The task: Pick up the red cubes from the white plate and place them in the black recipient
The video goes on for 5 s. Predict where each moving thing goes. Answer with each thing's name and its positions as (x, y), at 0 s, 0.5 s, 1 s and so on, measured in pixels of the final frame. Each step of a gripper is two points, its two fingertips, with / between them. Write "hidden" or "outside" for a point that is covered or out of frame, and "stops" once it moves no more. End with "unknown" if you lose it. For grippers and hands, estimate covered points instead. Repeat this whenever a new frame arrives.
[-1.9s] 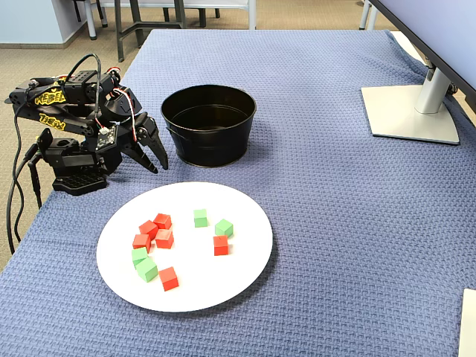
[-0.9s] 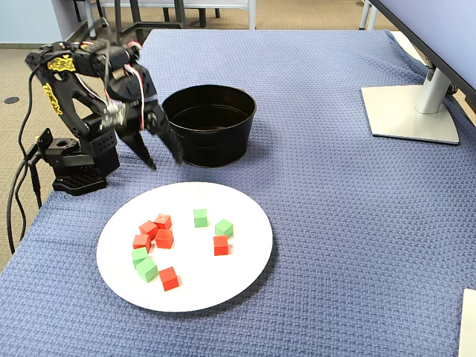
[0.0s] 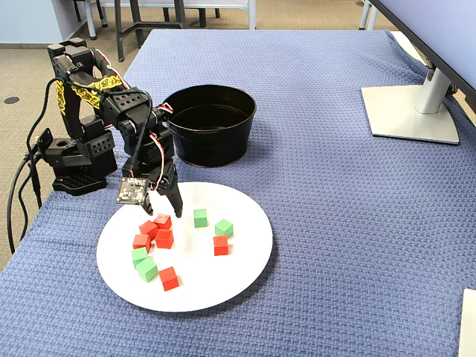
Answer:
red cube: (162, 222) (164, 222) (167, 203) (191, 146) hidden (193, 133) hidden hidden hidden hidden hidden
red cube: (220, 245) (220, 245) (220, 245) (220, 245) (220, 245) (220, 245) (220, 245) (220, 245) (220, 245) (222, 245) (217, 217)
gripper: (155, 218)/(170, 219) (157, 225)/(170, 225) (160, 223)/(162, 223) (188, 142)/(191, 142) (201, 93)/(204, 92) (203, 132)/(226, 124) (192, 220)/(217, 217) (198, 246)/(222, 244) (218, 244)/(236, 240) (218, 247)/(228, 245) (217, 231)/(219, 231)

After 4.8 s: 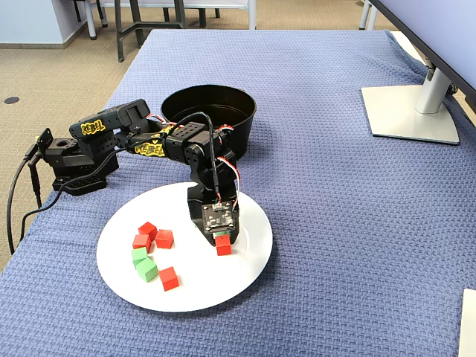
red cube: (223, 245) (217, 172) (218, 115) (212, 132) stops
gripper: (219, 247)/(222, 246) (213, 166)/(216, 165) (213, 100)/(216, 98) (213, 111)/(235, 102) (176, 196)/(197, 190) (153, 247)/(174, 243) (153, 246)/(170, 247) (159, 247)/(175, 249) (157, 257)/(174, 259) (153, 255)/(170, 258) (149, 250)/(165, 251)

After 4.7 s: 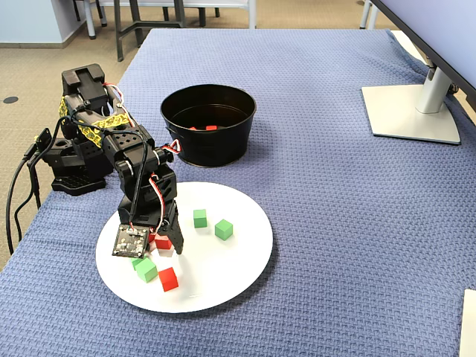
red cube: (163, 239) (163, 239) (163, 239) (162, 236) (187, 168) (209, 115) (213, 127) (209, 128) stops
gripper: (151, 254)/(169, 256) (151, 250)/(164, 251) (156, 244)/(167, 245) (159, 242)/(162, 242) (187, 178)/(190, 177) (203, 102)/(205, 101) (199, 106)/(217, 96) (164, 195)/(186, 188) (146, 223)/(165, 215) (148, 231)/(165, 220) (154, 243)/(170, 232)

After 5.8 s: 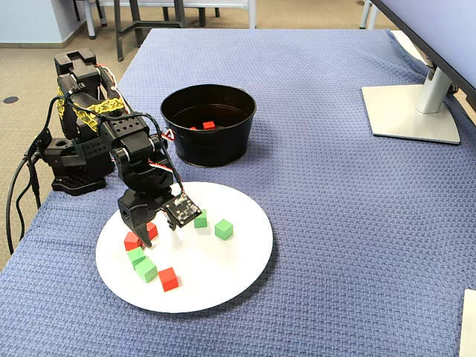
red cube: (148, 231) (148, 230) (149, 229) (150, 228) (160, 215) (196, 158) (212, 128) (205, 133) stops
gripper: (154, 249)/(167, 240) (151, 244)/(165, 235) (149, 238)/(161, 229) (148, 236)/(159, 228) (151, 230)/(153, 229) (195, 174)/(197, 172) (214, 96)/(216, 94) (213, 112)/(237, 98) (143, 198)/(173, 189) (117, 232)/(145, 227) (117, 248)/(138, 242)

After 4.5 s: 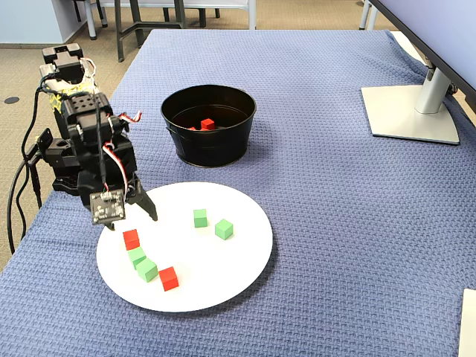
red cube: (131, 239) (131, 239) (130, 240) (127, 238) (152, 203) (207, 126) (217, 107) (217, 131) stops
gripper: (117, 232)/(145, 227) (117, 248)/(138, 242) (117, 251)/(135, 246) (118, 251)/(120, 250) (146, 213)/(149, 212) (226, 124)/(228, 123) (211, 97)/(224, 86) (202, 150)/(224, 140) (161, 253)/(184, 243) (158, 280)/(179, 271) (151, 299)/(169, 290)

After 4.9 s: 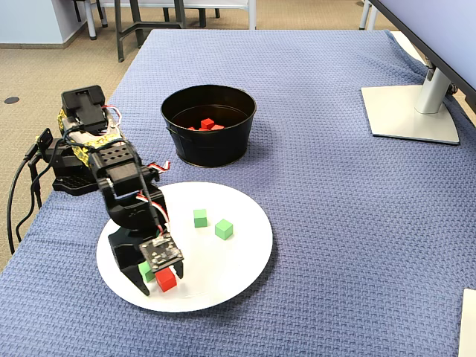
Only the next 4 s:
red cube: (166, 279) (164, 280) (157, 280) (164, 260) (199, 148) (211, 98) hidden hidden hidden
gripper: (150, 298)/(169, 289) (150, 298)/(164, 291) (149, 291)/(155, 289) (160, 267)/(163, 266) (197, 155)/(199, 154) (205, 96)/(207, 95) (201, 104)/(215, 95) (158, 171)/(161, 170) (159, 182)/(159, 182)

